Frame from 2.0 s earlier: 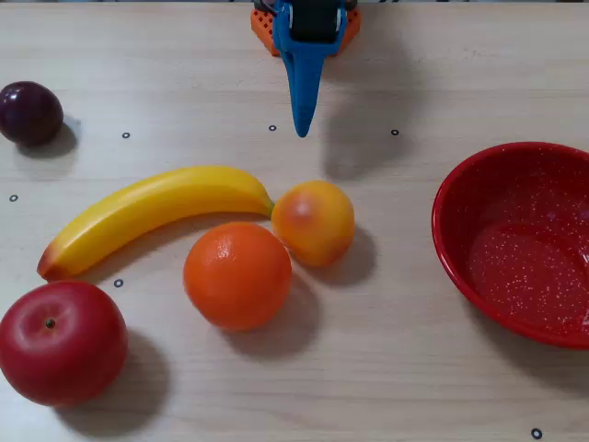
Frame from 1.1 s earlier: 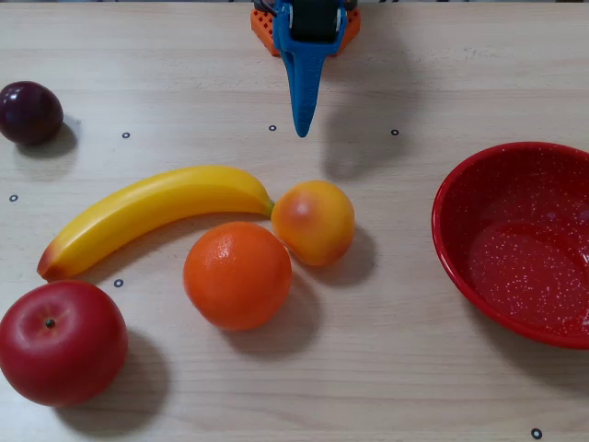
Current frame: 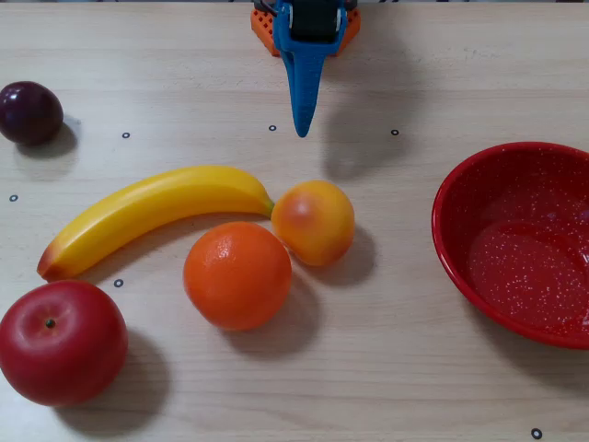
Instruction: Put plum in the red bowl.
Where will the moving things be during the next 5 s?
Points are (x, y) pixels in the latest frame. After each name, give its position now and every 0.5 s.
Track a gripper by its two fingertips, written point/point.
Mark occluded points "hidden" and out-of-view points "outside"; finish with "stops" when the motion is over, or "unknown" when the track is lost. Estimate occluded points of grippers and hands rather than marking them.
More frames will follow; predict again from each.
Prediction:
blue robot gripper: (302, 136)/(301, 132) (302, 136)/(301, 132) (302, 136)/(301, 132) (302, 136)/(301, 132) (304, 136)/(303, 132) (299, 140)/(298, 135) (260, 122)/(258, 118) (200, 110)/(199, 106) (136, 104)/(135, 100) (77, 99)/(81, 89) (40, 93)/(54, 69)

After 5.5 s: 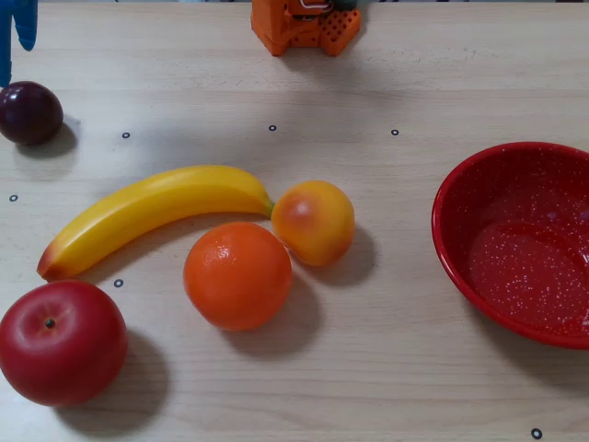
blue robot gripper: (4, 86)/(28, 49) (4, 94)/(31, 53) (4, 103)/(34, 56) (8, 113)/(36, 64) (13, 122)/(39, 72) (17, 129)/(41, 80) (23, 144)/(43, 94) (25, 153)/(43, 101) (19, 154)/(41, 102) stops

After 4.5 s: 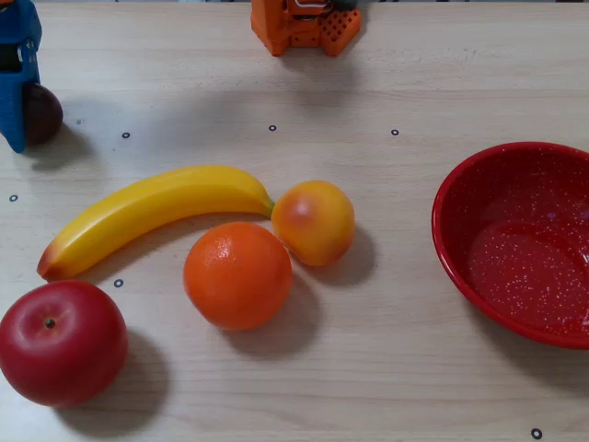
dark purple plum: (29, 113) (29, 113) (29, 113) (27, 110) (17, 92) (44, 62) (176, 91) (362, 101) (491, 110) (499, 187) (510, 225)
blue robot gripper: (18, 152)/(38, 100) (18, 151)/(38, 100) (19, 151)/(37, 100) (18, 148)/(33, 97) (3, 130)/(21, 80) (35, 103)/(42, 52) (185, 136)/(174, 81) (385, 146)/(332, 93) (535, 155)/(454, 111) (537, 233)/(464, 181) (569, 251)/(474, 200)

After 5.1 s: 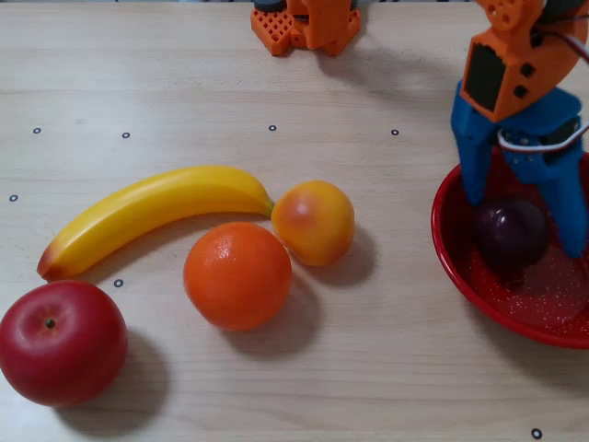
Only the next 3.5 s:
dark purple plum: (512, 232) (514, 253) stops
blue robot gripper: (575, 255)/(476, 203) (572, 228)/(492, 190) (477, 144)/(460, 134) (395, 67)/(391, 64) (319, 17)/(318, 14) outside (291, 90)/(290, 85) (294, 132)/(294, 127)

